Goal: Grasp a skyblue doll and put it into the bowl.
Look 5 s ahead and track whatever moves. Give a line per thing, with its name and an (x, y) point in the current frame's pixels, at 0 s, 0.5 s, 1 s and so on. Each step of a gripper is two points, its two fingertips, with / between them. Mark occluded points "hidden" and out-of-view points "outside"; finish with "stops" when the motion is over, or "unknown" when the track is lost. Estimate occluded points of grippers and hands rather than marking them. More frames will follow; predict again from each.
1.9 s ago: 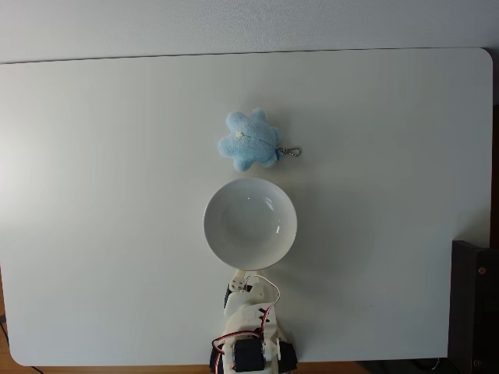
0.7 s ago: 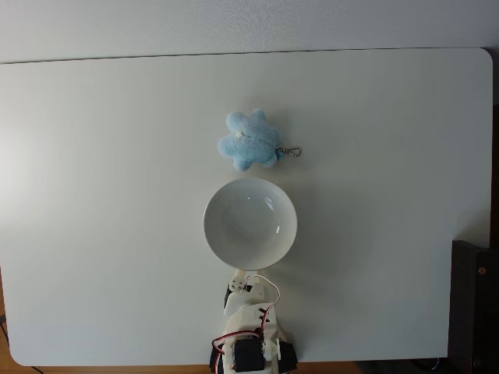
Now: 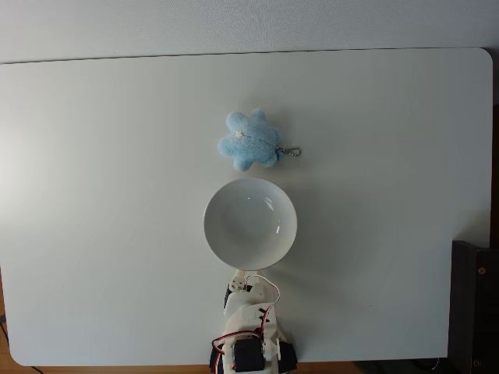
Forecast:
white bowl: (250, 224) (250, 224) (250, 224) (253, 210) stops
gripper: (244, 243)/(244, 243) (244, 243)/(244, 243) (243, 240)/(243, 240) (238, 248)/(238, 248) (237, 266)/(244, 263) (258, 282)/(262, 269) (274, 295)/(263, 259) (285, 186)/(272, 177) (294, 123)/(278, 141) (286, 125)/(271, 160) (286, 116)/(271, 154)

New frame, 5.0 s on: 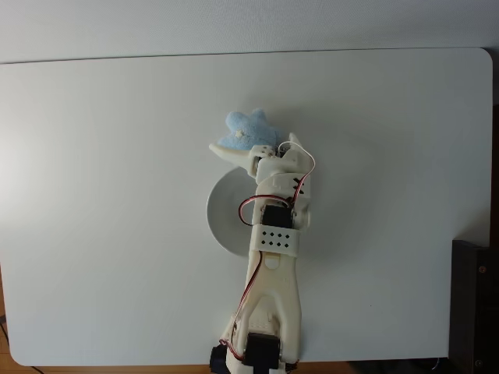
sky-blue plush doll: (250, 140) (241, 139) (239, 140) (242, 136) (246, 133) (261, 144) (262, 145) (261, 145) (261, 145) (260, 145) (258, 138)
white bowl: (253, 210) (254, 211) (254, 221) stops
gripper: (286, 116)/(271, 154) (263, 110)/(255, 150) (259, 104)/(254, 133) (259, 97)/(257, 107) (259, 97)/(258, 103) (266, 72)/(265, 72) (267, 60)/(266, 60) (266, 66)/(260, 87) (273, 118)/(263, 156) (282, 126)/(275, 159) (282, 124)/(275, 157)

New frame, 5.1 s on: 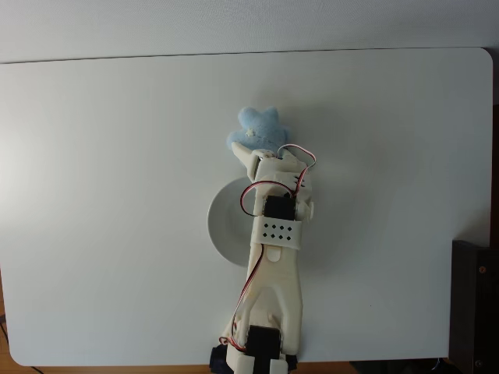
sky-blue plush doll: (258, 136) (257, 120) (275, 107) (279, 102) (268, 100) (268, 102) (268, 102) (268, 102) (266, 102) (262, 99) (266, 104)
gripper: (283, 120)/(276, 154) (281, 114)/(275, 147) (280, 113)/(278, 124) (280, 112)/(280, 112) (287, 93)/(287, 93) (286, 86)/(286, 88) (291, 74)/(280, 111) (288, 65)/(278, 103) (283, 81)/(275, 119) (280, 77)/(271, 102) (288, 54)/(284, 63)

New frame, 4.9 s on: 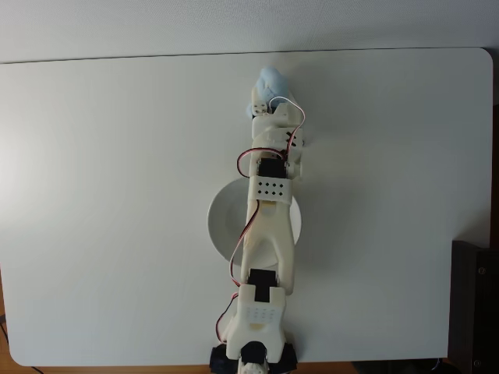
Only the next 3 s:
sky-blue plush doll: (270, 97) (251, 135) (247, 194) (244, 223) (233, 227) (246, 226) (254, 225)
gripper: (283, 62)/(279, 70) (259, 66)/(256, 77) (246, 159)/(244, 169) (249, 183)/(246, 193) (250, 193)/(241, 226) (259, 197)/(246, 231) (256, 207)/(251, 213)

